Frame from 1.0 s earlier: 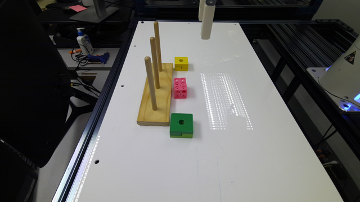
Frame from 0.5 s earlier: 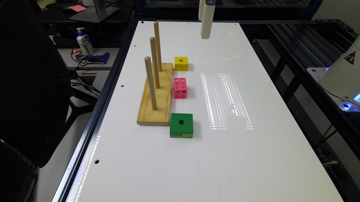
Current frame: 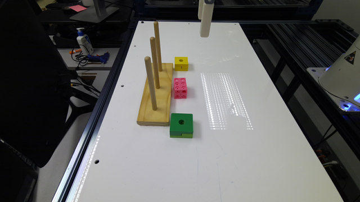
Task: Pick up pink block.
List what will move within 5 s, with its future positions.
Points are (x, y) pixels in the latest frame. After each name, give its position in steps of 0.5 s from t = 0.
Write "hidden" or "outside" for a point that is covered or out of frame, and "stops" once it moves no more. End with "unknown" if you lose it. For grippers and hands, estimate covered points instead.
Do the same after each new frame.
gripper: (203, 23) (202, 20) (202, 19) (198, 35) (196, 40) (194, 57) (193, 65) (185, 65) (184, 71) (180, 77) (181, 80)

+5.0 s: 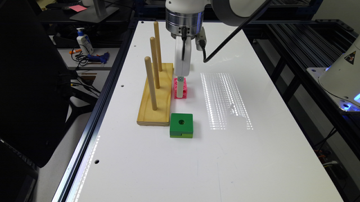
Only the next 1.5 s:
gripper: (181, 80) (178, 82) (178, 88) (177, 88)

